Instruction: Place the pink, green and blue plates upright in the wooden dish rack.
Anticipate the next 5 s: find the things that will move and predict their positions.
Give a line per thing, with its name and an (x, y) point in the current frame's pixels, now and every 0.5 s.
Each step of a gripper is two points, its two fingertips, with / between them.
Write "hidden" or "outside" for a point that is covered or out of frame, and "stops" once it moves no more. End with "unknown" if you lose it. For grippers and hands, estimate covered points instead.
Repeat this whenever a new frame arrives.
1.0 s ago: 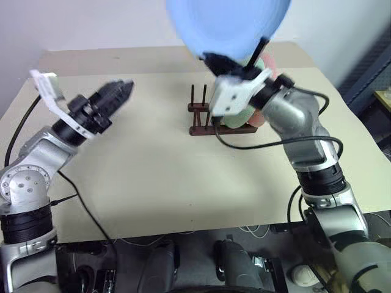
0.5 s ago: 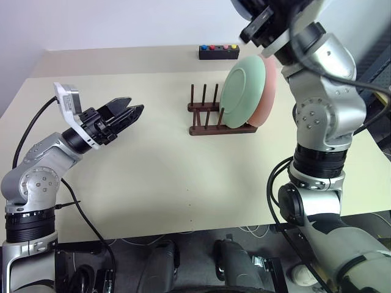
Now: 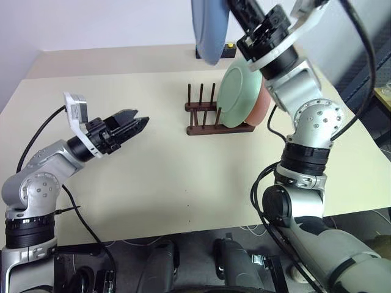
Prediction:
blue plate: (210, 15) (196, 49) (201, 60) (204, 71) (200, 85) (200, 91) stops
left gripper: (149, 118)/(138, 110) (145, 126)/(134, 116) (147, 128)/(136, 117) (147, 128)/(136, 117) (148, 129)/(136, 118) (150, 124)/(139, 113) (153, 116)/(143, 104) (156, 108)/(147, 95) (146, 98)/(138, 85) (144, 89)/(136, 77) (155, 100)/(148, 85)
right gripper: outside (203, 33)/(204, 38) (208, 43)/(208, 47) (211, 56)/(211, 59) (203, 66)/(204, 69) (206, 60)/(212, 61) (215, 47)/(230, 46) (224, 34)/(247, 30) (213, 45)/(244, 32) (216, 49)/(252, 34) (234, 68)/(268, 51)

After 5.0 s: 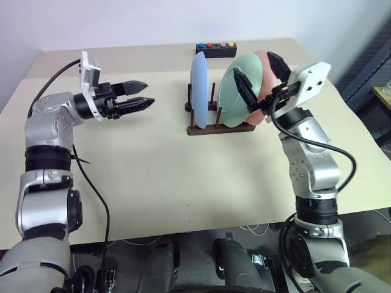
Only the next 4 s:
green plate: (241, 91) (241, 91) (241, 91) (241, 91) (241, 91) (230, 89) stops
left gripper: (155, 100)/(148, 85) (162, 113)/(156, 97) (165, 122)/(159, 105) (166, 129)/(160, 112) (165, 123)/(157, 105) (164, 123)/(156, 106) stops
right gripper: (234, 68)/(268, 51) (244, 91)/(267, 79) (252, 118)/(260, 113) (252, 121)/(255, 118) (247, 115)/(250, 112) (240, 110)/(243, 107) (242, 103)/(245, 100) (251, 102)/(261, 91) (257, 105)/(276, 84)

